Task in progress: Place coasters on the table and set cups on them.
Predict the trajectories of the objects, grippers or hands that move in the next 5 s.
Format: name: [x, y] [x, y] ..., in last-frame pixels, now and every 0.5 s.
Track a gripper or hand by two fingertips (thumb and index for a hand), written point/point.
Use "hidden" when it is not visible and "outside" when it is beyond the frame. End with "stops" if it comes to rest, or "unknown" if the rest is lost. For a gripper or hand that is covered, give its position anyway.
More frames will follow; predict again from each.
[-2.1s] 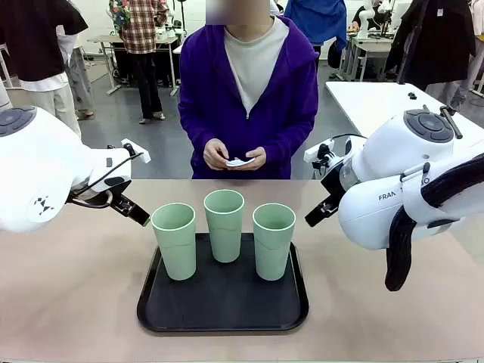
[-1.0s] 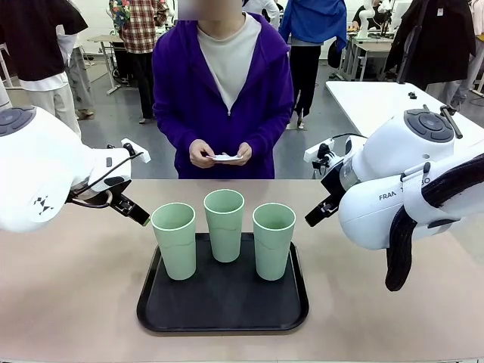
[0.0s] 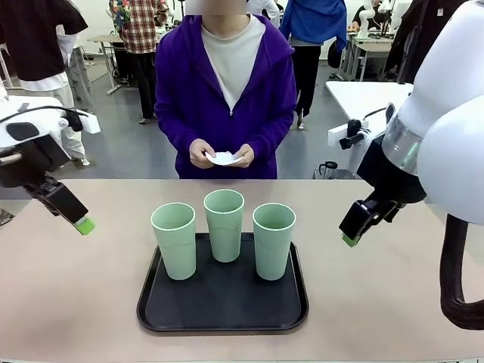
white paper coaster: [222, 158] [219, 159] [217, 161] [218, 160] [219, 160] [211, 162] [163, 173] [100, 211] stops
hand on the left: [215, 157]/[215, 162] [211, 158]/[212, 163] [209, 159]/[210, 165] [212, 159]/[212, 165] [212, 159]/[212, 165] [204, 160]/[204, 166] [158, 168]/[157, 173] [108, 199]/[96, 196] [162, 176]/[156, 179] [210, 162]/[208, 167] [208, 162]/[207, 167]
hand on the right: [234, 157]/[230, 165] [232, 160]/[230, 166] [229, 160]/[228, 166] [230, 159]/[227, 166] [231, 159]/[227, 166] [231, 159]/[227, 167] [234, 159]/[228, 167] [237, 159]/[231, 166] [234, 158]/[228, 166] [223, 158]/[220, 166] [221, 158]/[218, 166]
robot's left gripper: [91, 230]/[67, 212] [100, 222]/[77, 208] [46, 181]/[56, 194] [9, 154]/[41, 190] [21, 162]/[33, 199] [26, 166]/[33, 204] stops
robot's right gripper: [383, 218]/[348, 239] [370, 210]/[336, 223] [409, 189]/[401, 168] [424, 189]/[449, 150] [425, 212]/[441, 173] stops

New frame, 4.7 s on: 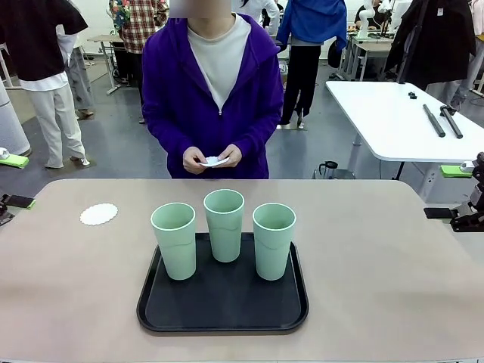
white paper coaster: [214, 161] [216, 161] [222, 161] [227, 160] [228, 159] stops
white paper coaster: [215, 162] [217, 162] [223, 161] [227, 161] [228, 160] stops
hand on the left: [206, 163]/[205, 168] [209, 162]/[208, 167] [214, 160]/[214, 166] [219, 159]/[218, 164] [219, 158]/[219, 164] [220, 158]/[220, 164] stops
hand on the right: [219, 158]/[216, 166] [222, 158]/[219, 166] [229, 158]/[224, 165] [234, 157]/[228, 164] [234, 156]/[230, 164] stops
robot's left gripper: [26, 166]/[33, 204] [28, 167]/[35, 202] [62, 178]/[62, 179] [94, 200]/[89, 174] [97, 205]/[92, 179] [112, 210]/[116, 183] [110, 208]/[126, 182] [136, 233]/[145, 211] [137, 242]/[148, 218] [137, 242]/[148, 219] [139, 251]/[153, 230]

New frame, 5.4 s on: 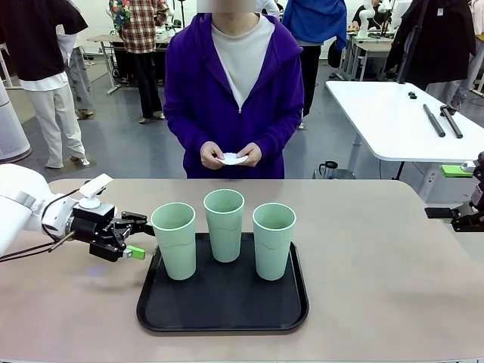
green plastic cup: [175, 240] [175, 240] [176, 240] [179, 241] [181, 242] [181, 240] [154, 195] [138, 168] [117, 146] [58, 119] [62, 125]
robot's left gripper: [145, 256]/[161, 234] [153, 255]/[169, 234] [164, 260]/[181, 238] [171, 264]/[188, 241] [182, 266]/[197, 245] [186, 263]/[199, 245] [164, 228]/[176, 208] [135, 170]/[146, 154] [131, 170]/[142, 155] [74, 134]/[76, 125] [76, 142]/[75, 132]

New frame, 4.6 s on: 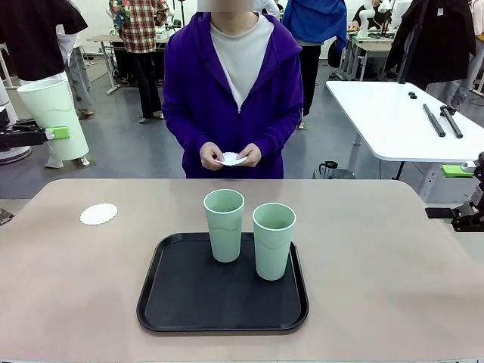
green plastic cup: [57, 119] [63, 127] [64, 129] [70, 154] [76, 171] [82, 177] [87, 182] [90, 185] stops
robot's left gripper: [70, 133]/[71, 125] [78, 143]/[76, 132] [78, 144]/[76, 134] [85, 173]/[85, 161] [86, 185]/[88, 172] [93, 193]/[95, 180] [96, 197]/[99, 184] [99, 200]/[101, 187] [98, 202]/[101, 189] [96, 205]/[100, 189] [91, 207]/[95, 191]

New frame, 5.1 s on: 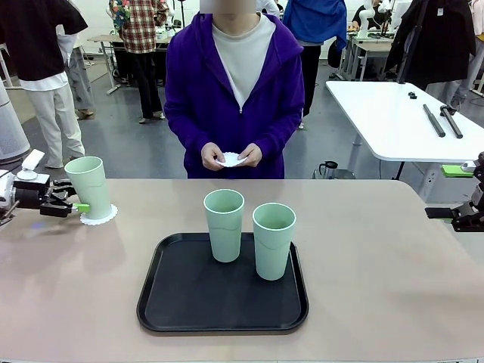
robot's left gripper: [90, 209]/[94, 193] [78, 211]/[82, 196] [42, 204]/[37, 191] [42, 190]/[32, 175] [55, 182]/[36, 163] [54, 184]/[36, 166] [54, 184]/[36, 165] [38, 214]/[13, 207] [31, 200]/[15, 211] outside outside

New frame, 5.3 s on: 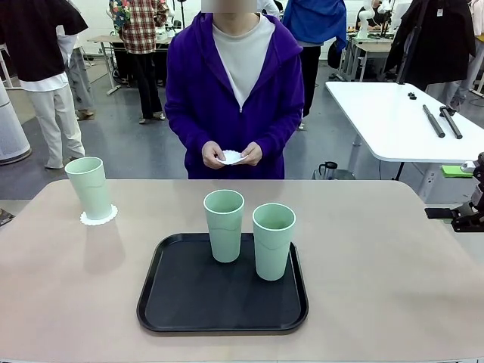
white paper coaster: [231, 157] [230, 156] [217, 145] [233, 180] [242, 204] [243, 208] stops
white paper coaster: [232, 158] [233, 157] [239, 151] [243, 145] [243, 146] [236, 150] [224, 153] [216, 155] [217, 156] [224, 156] [232, 155]
hand on the left: [225, 160]/[226, 164] [223, 158]/[226, 163] [206, 146]/[213, 150] [222, 179]/[220, 182] [233, 194]/[226, 200] [220, 163]/[219, 173] [211, 151]/[213, 158] [208, 154]/[209, 159] [208, 155]/[210, 160] [214, 156]/[216, 160] [224, 155]/[225, 160]
hand on the right: [241, 156]/[236, 163] [241, 155]/[235, 163] [245, 149]/[238, 155] [249, 143]/[241, 150] [248, 144]/[241, 151] [242, 148]/[235, 155] [228, 152]/[222, 158] [219, 154]/[215, 160] [221, 155]/[216, 161] [229, 155]/[223, 162] [238, 154]/[232, 161]
robot's left gripper: outside outside outside outside outside outside outside outside outside/[3, 187] [62, 187]/[59, 170] [111, 201]/[108, 185]

